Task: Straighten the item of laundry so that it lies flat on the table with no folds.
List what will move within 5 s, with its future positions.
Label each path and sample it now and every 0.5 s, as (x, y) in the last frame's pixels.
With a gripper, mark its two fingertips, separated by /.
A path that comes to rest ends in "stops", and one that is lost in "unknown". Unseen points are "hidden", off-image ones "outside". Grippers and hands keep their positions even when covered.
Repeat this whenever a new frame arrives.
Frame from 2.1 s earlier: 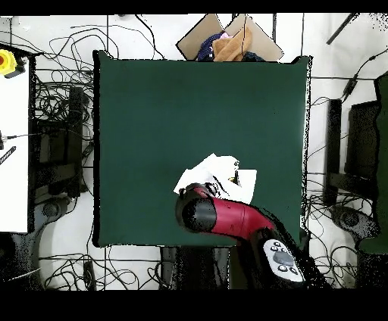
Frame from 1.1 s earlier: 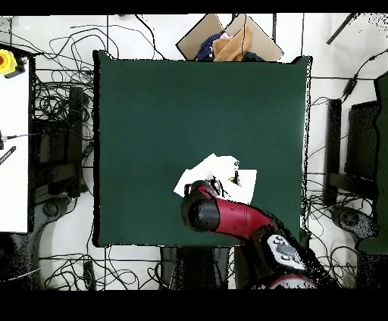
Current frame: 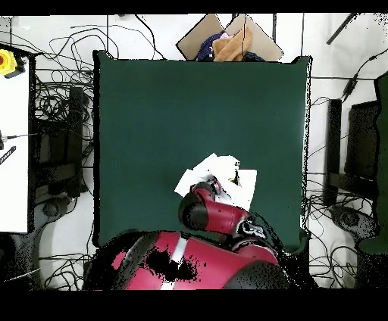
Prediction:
gripper: (209, 182)/(209, 182) (214, 185)/(214, 185) (207, 187)/(218, 185) (197, 180)/(208, 178) (199, 177)/(209, 176) (200, 178)/(210, 176) (217, 179)/(227, 178) (234, 180)/(244, 179) (237, 179)/(247, 177) stops

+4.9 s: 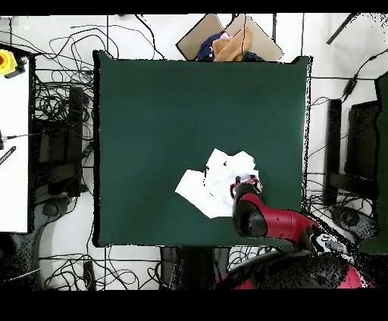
gripper: (237, 178)/(247, 175) (237, 178)/(247, 175) (237, 178)/(246, 175) (233, 176)/(243, 174) (220, 172)/(230, 170) (200, 174)/(210, 171) (207, 176)/(217, 173) (219, 169)/(229, 167) (231, 163)/(241, 161) (234, 164)/(243, 161) (235, 164)/(243, 161)

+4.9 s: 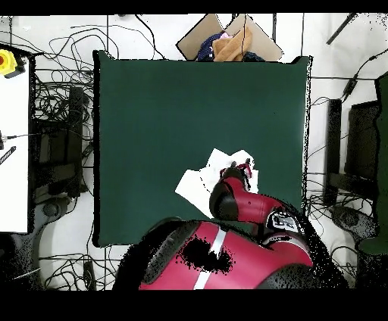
white printed T-shirt: (220, 184) (219, 184) (218, 188) (218, 193) (220, 192) (224, 185) (234, 173) (252, 154) (274, 147) (278, 145) (267, 126)
gripper: (234, 164)/(244, 161) (238, 163)/(238, 163) (229, 171)/(229, 171) (226, 193)/(226, 193) (228, 194)/(228, 194) (238, 181)/(238, 181) (259, 162)/(259, 162) (277, 147)/(277, 147) (304, 146)/(304, 146) (311, 153)/(311, 153) (286, 124)/(286, 124)

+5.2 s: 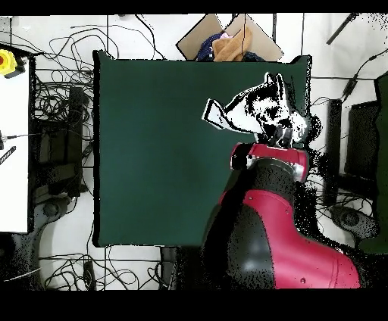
white printed T-shirt: (260, 114) (261, 129) (250, 125) (235, 131) (229, 141) (221, 157) (214, 190) (213, 194) (213, 197) stops
gripper: (284, 128)/(284, 128) (272, 136)/(272, 136) (258, 131)/(258, 131) (243, 143)/(243, 143) (231, 157)/(231, 157) (209, 191)/(209, 191) (204, 232)/(204, 232) (199, 233)/(209, 238) (189, 238)/(199, 244) (196, 213)/(206, 219) (213, 180)/(223, 186)

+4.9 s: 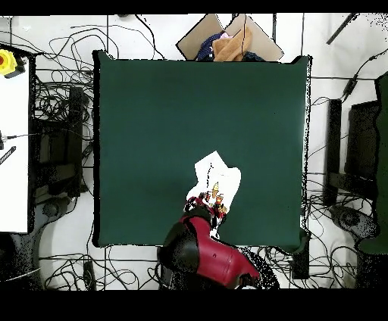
gripper: (207, 192)/(217, 198) (216, 172)/(226, 178) (207, 168)/(216, 172) (198, 167)/(207, 170) (198, 166)/(208, 169) (199, 169)/(209, 172) (197, 167)/(207, 171) (186, 162)/(196, 166) (186, 161)/(195, 165) (189, 161)/(199, 165) (193, 161)/(202, 164)

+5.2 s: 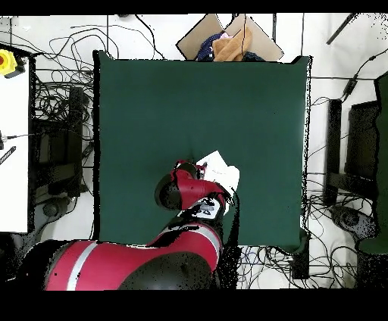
gripper: (193, 161)/(203, 163) (194, 160)/(197, 161) (196, 160)/(196, 160) (199, 161)/(202, 162) (213, 164)/(223, 168) (212, 168)/(221, 171) (212, 168)/(221, 171) (208, 167)/(218, 169) (191, 159)/(201, 161) (183, 159)/(193, 161) (182, 161)/(192, 162)

